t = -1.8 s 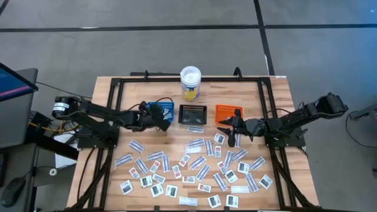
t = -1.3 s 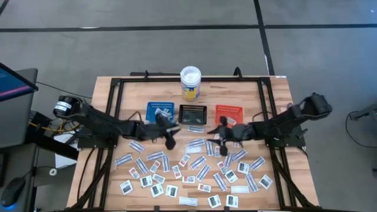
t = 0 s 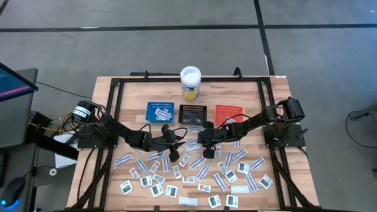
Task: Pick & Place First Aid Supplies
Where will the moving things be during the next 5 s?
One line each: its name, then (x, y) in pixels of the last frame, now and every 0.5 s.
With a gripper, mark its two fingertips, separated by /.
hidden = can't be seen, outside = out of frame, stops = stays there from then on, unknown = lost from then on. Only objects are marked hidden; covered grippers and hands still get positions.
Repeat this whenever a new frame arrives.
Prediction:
blue-striped bandage: (196, 143) (193, 143) (191, 143) (187, 140) (175, 126) (163, 112) stops
robot's left gripper: (184, 138)/(185, 142) (184, 140)/(185, 146) (184, 141)/(185, 144) (184, 143)/(184, 143) (166, 113)/(166, 113) (159, 111)/(161, 112) (171, 115)/(173, 117) (171, 116)/(173, 119) (171, 116)/(173, 118) (171, 116)/(173, 118) (178, 134)/(178, 137)
robot's right gripper: (197, 142)/(197, 141) (194, 141)/(194, 141) (191, 143)/(191, 143) (193, 140)/(194, 137) (195, 143)/(196, 138) (195, 146)/(195, 140) (195, 149)/(195, 142) (198, 148)/(198, 141) (198, 150)/(197, 143) (198, 150)/(197, 143) (197, 147)/(197, 144)

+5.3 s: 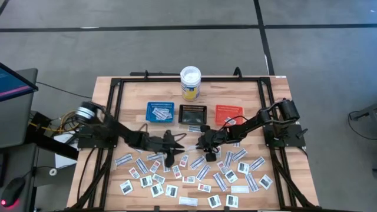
white wrapped bandage: (191, 148) (191, 148) (190, 146) (190, 146) (190, 149) (189, 147) (188, 145) (187, 144) (177, 132) (163, 114) (165, 114)
robot's left gripper: (185, 148)/(185, 151) (189, 146)/(190, 150) (187, 144)/(188, 149) (187, 144)/(188, 148) (187, 143)/(188, 147) (188, 143)/(189, 148) (188, 143)/(189, 148) (189, 145)/(189, 145) (184, 133)/(184, 133) (162, 109)/(163, 110) (171, 113)/(173, 116)
robot's right gripper: (196, 147)/(196, 144) (197, 147)/(196, 144) (197, 147)/(196, 144) (196, 146)/(196, 146) (196, 150)/(196, 150) (196, 146)/(196, 146) (193, 145)/(193, 145) (192, 145)/(192, 144) (193, 147)/(192, 142) (193, 147)/(193, 142) (193, 142)/(193, 136)

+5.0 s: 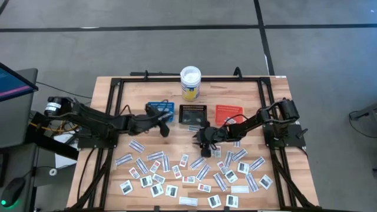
blue-striped bandage: (196, 130) (196, 130) (196, 131) (196, 136) (195, 138) (196, 134) (195, 132) (194, 132) (191, 133) (189, 135) (187, 135)
robot's left gripper: (171, 113)/(173, 116) (174, 117)/(175, 120) (174, 117)/(175, 120) (175, 119)/(176, 122) (179, 130)/(180, 133) (184, 130)/(185, 133) (184, 128)/(185, 131) (184, 127)/(185, 130) (185, 131)/(185, 131) (185, 135)/(185, 138) (185, 134)/(186, 137)
robot's right gripper: (193, 142)/(193, 136) (196, 129)/(198, 125) (197, 134)/(198, 130) (198, 138)/(198, 137) (193, 141)/(193, 141) (194, 128)/(194, 128) (193, 129)/(193, 129) (188, 131)/(189, 131) (189, 134)/(190, 130) (191, 142)/(192, 138) (192, 135)/(193, 131)

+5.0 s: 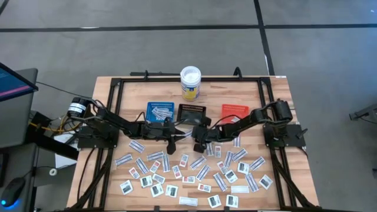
robot's right gripper: (192, 135)/(193, 131) (194, 135)/(194, 134) (194, 141)/(194, 141) (193, 142)/(193, 142) (195, 142)/(195, 139) (197, 141)/(198, 136) (198, 139)/(198, 138) (197, 130)/(197, 130) (203, 127)/(203, 127) (221, 120)/(221, 120) (223, 128)/(223, 128)

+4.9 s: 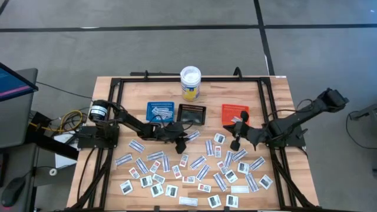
blue-striped bandage: (192, 136) (191, 137) (192, 140) (173, 119) (164, 111) (162, 112) stops
blue-striped bandage: (137, 146) (137, 146) (137, 146) (137, 146) (137, 146) (137, 146) hidden hidden hidden (145, 144) (163, 140)
robot's left gripper: (186, 135)/(188, 139) (186, 139)/(186, 139) (188, 139)/(188, 139) (170, 113)/(170, 113) (157, 109)/(158, 110) (170, 126)/(172, 128) (148, 145)/(150, 147) (136, 143)/(141, 148) (131, 144)/(136, 148) (141, 146)/(142, 147) (165, 137)/(165, 138)

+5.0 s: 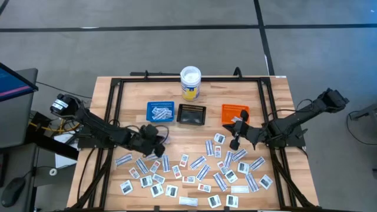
blue-striped bandage: (163, 140) (164, 108) (164, 111) stops
blue-striped bandage: (124, 160) (124, 160) (124, 160) (124, 160) (124, 160) (126, 157) (139, 141) (153, 125) (158, 111) (157, 107) (157, 108)
robot's left gripper: (165, 137)/(165, 138) (164, 108)/(165, 109) (165, 114)/(168, 117) (163, 129)/(165, 132) (126, 154)/(129, 157) (121, 156)/(124, 159) (132, 156)/(132, 156) (156, 130)/(156, 130) (158, 109)/(158, 109) (167, 113)/(169, 116) (163, 147)/(164, 151)
robot's right gripper: (223, 126)/(223, 126) (223, 123)/(223, 123) (223, 123)/(223, 123) (221, 136)/(221, 136) (216, 138)/(216, 138) (214, 141)/(214, 141) (213, 141)/(213, 141) (213, 138)/(213, 138) stops

